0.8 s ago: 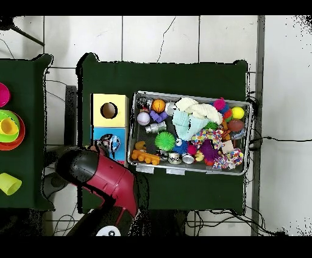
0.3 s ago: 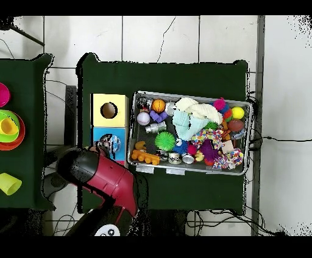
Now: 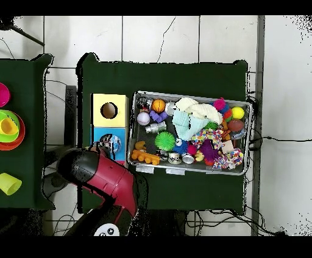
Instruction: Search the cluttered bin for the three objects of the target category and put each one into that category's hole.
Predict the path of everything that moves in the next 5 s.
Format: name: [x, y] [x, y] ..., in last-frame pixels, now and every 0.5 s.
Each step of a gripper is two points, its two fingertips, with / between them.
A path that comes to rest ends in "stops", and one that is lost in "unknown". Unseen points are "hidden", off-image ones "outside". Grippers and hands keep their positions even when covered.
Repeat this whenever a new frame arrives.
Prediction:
gripper: [110, 152]/[110, 152] [110, 147]/[110, 157] [110, 147]/[110, 157] [110, 147]/[110, 157] [105, 157]/[105, 168] [99, 164]/[99, 176] [101, 161]/[101, 173] [102, 163]/[102, 165] [102, 164]/[102, 164] [102, 163]/[102, 163] [105, 154]/[105, 154]

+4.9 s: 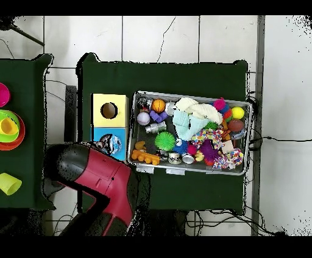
gripper: [104, 156]/[104, 156] [108, 149]/[108, 149] [115, 137]/[115, 137] [115, 134]/[115, 134] [112, 122]/[112, 122] [113, 118]/[113, 118] [112, 124]/[112, 124] [108, 144]/[108, 144] [104, 156]/[104, 156] [109, 149]/[109, 149] [110, 143]/[110, 143]

